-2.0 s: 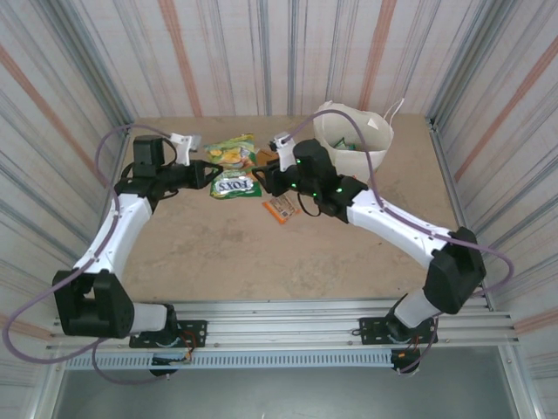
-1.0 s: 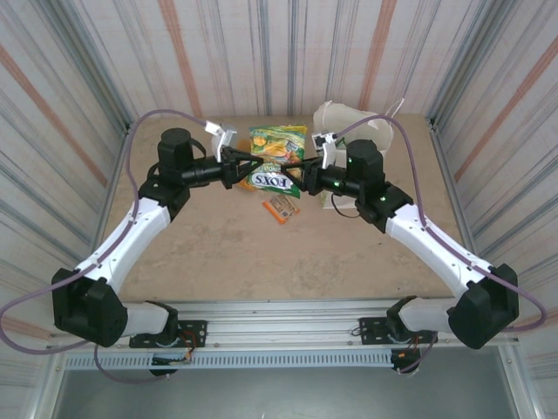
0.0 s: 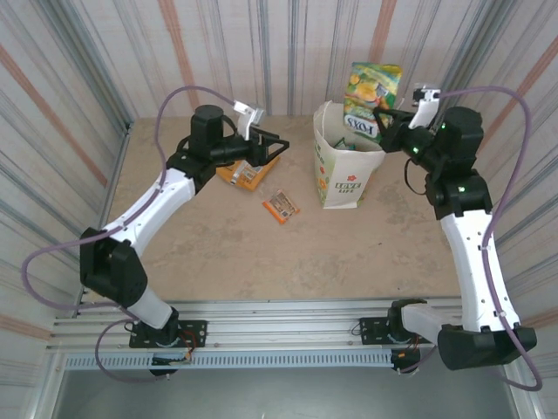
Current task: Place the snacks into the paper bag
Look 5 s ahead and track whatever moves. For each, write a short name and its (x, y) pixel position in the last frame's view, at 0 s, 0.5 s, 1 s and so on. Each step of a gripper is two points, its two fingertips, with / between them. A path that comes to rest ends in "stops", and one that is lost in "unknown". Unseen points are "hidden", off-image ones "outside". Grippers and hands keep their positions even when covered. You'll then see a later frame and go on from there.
green and yellow Fox's candy bag: (371, 101) (363, 114) (356, 124) hidden hidden hidden hidden hidden hidden hidden hidden
large orange snack pouch: (248, 165) (248, 165) (248, 165) (248, 165) (248, 165) (248, 165) (248, 165) (249, 166) (253, 168) (257, 171) (258, 171)
robot's left gripper: (279, 139)/(288, 145) (313, 129)/(323, 133) (320, 125)/(326, 127) (321, 125)/(327, 127) (302, 136)/(312, 140) (247, 174)/(259, 171) (212, 177)/(225, 171) (216, 169)/(230, 166) (219, 164)/(233, 163) (229, 179)/(243, 180) (229, 175)/(244, 177)
robot's right gripper: (375, 112)/(377, 112) (369, 114)/(371, 115) (357, 129)/(359, 129) (351, 129)/(359, 128) (330, 160)/(341, 157) (285, 201)/(298, 197) (256, 208)/(269, 203) (243, 205)/(255, 199) (246, 204)/(257, 198) (248, 203)/(259, 198) (252, 200)/(264, 195)

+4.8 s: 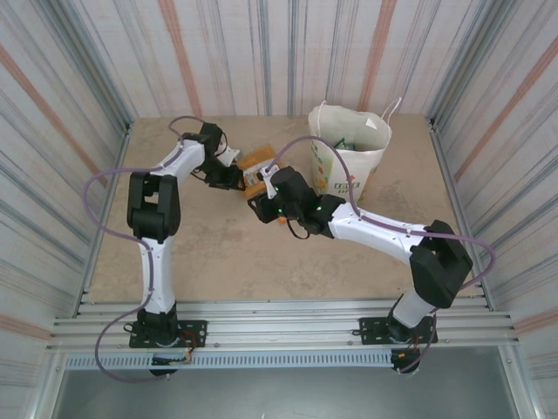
large orange snack pouch: (260, 171) (256, 171) (256, 171) (260, 178) (256, 182) (247, 209) (247, 210) (247, 210) (247, 200) (247, 190) (263, 155)
robot's left gripper: (230, 188)/(244, 189) (229, 151)/(247, 153) (236, 156)/(252, 156) (237, 173)/(253, 175) (238, 178)/(249, 181) (225, 206)/(240, 209) (224, 187)/(242, 189) (233, 195)/(247, 196) (241, 197)/(241, 197) (238, 175)/(238, 175) (246, 145)/(246, 145)
robot's right gripper: (250, 203)/(262, 197) (254, 202)/(266, 196) (260, 202)/(272, 196) (260, 201)/(272, 195) (262, 201)/(274, 195) (262, 200)/(274, 194) (263, 198)/(275, 193) (265, 200)/(277, 195) (267, 200)/(279, 195) (276, 193)/(289, 188) (294, 188)/(308, 182)

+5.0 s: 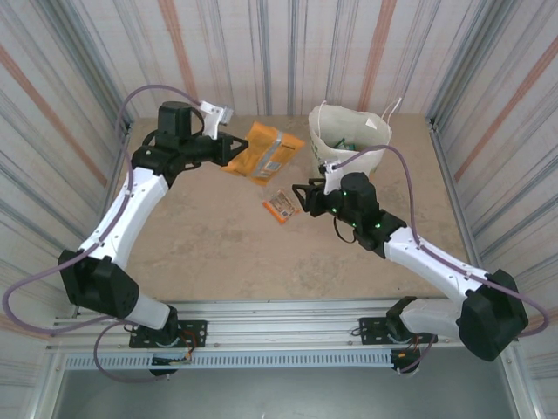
large orange snack pouch: (263, 155) (290, 143) (304, 148) (343, 126) (382, 95) (363, 105) (357, 123) (347, 132) stops
robot's left gripper: (246, 145)/(247, 145) (266, 135)/(266, 135) (280, 137)/(280, 137) (292, 134)/(296, 136) (311, 131)/(322, 134) (318, 123)/(327, 124) (323, 124)/(323, 124) stops
robot's right gripper: (294, 187)/(309, 182) (304, 169)/(319, 160) (306, 166)/(314, 157) (332, 155)/(332, 154) (387, 104)/(387, 104) (362, 111)/(363, 111) (357, 125)/(357, 124) (344, 133)/(345, 133) (343, 136)/(347, 135) (353, 130)/(369, 127) (352, 119)/(370, 115)

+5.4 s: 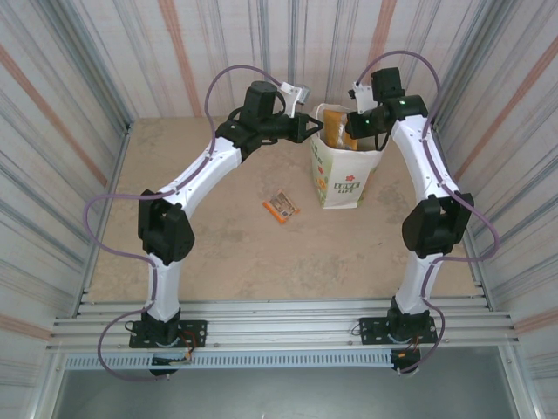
small orange snack packet: (281, 207) (281, 207) (281, 207) (281, 207) (281, 207) (281, 207) (281, 207) (281, 207) (280, 206) (281, 201) (289, 183)
robot's left gripper: (321, 126)/(321, 126) (321, 126)/(321, 126) (321, 126)/(321, 126) (319, 127)/(321, 127) (300, 121)/(315, 126) (271, 151)/(285, 153) (266, 193)/(279, 194) (273, 194)/(287, 198) (275, 201)/(281, 204) (273, 206)/(274, 206) (283, 166)/(284, 166)
robot's right gripper: (347, 130)/(352, 129) (340, 122)/(340, 122) (356, 137)/(356, 137) (355, 140)/(364, 139) (356, 116)/(375, 113) (341, 168)/(357, 166) (317, 208)/(329, 207) (314, 206)/(326, 206) (317, 207)/(329, 206) (316, 205)/(329, 205) (304, 195)/(317, 197)

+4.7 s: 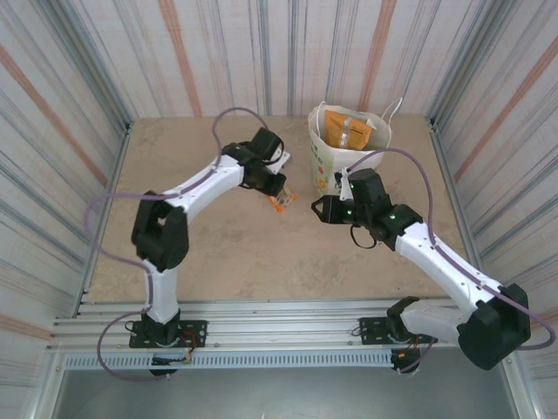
large orange snack pouch: (347, 134) (347, 134) (347, 134) (347, 134) (347, 134) (347, 134) (347, 134) (350, 129) (355, 124) (353, 135) (357, 140)
small orange snack packet: (282, 197) (294, 173) (314, 164) (354, 127) (352, 120) (351, 130) (351, 138) (353, 137) hidden hidden hidden
robot's left gripper: (276, 189)/(277, 190) (287, 166)/(288, 167) (300, 162)/(302, 163) (311, 125)/(326, 130) (320, 125)/(324, 127) (320, 124)/(321, 125) stops
robot's right gripper: (313, 206)/(326, 207) (298, 187)/(310, 189) (309, 173)/(311, 173) (365, 123)/(367, 123) (345, 123)/(352, 124) (355, 125)/(374, 124) (345, 136)/(359, 135) (365, 127)/(365, 127) (348, 131)/(348, 131) (335, 129)/(348, 127) (342, 126)/(358, 124)

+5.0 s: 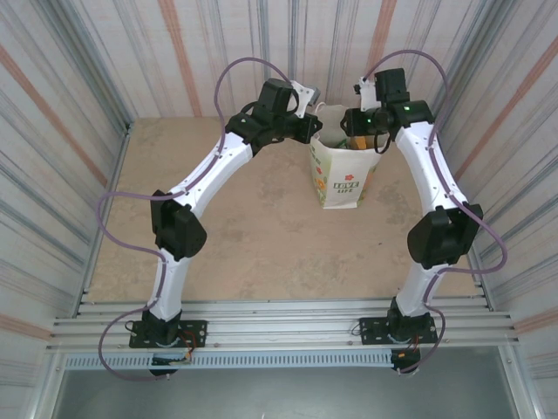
large orange snack pouch: (357, 140) (358, 141) (344, 141) (337, 143) (333, 143) (303, 149) (287, 151) (290, 148) stops
white Love Life paper bag: (346, 155) (346, 155) (345, 155) (344, 155) (339, 156) (308, 163) (286, 167) stops
robot's left gripper: (319, 126)/(320, 126) (319, 127)/(319, 127) (319, 127)/(320, 127) (320, 127)/(320, 127) (307, 126)/(307, 126) (267, 133)/(267, 133) (236, 141)/(248, 144) (177, 165)/(210, 165) (175, 196)/(205, 197) (165, 204)/(194, 203) (167, 199)/(196, 197)
robot's right gripper: (342, 125)/(357, 124) (349, 133)/(359, 132) (325, 140)/(326, 140) (314, 148)/(326, 149) (339, 108)/(355, 108) (344, 137)/(360, 138) (348, 158)/(364, 161) (368, 184)/(397, 191) (377, 196)/(404, 202) (366, 197)/(394, 199) (370, 193)/(398, 196)

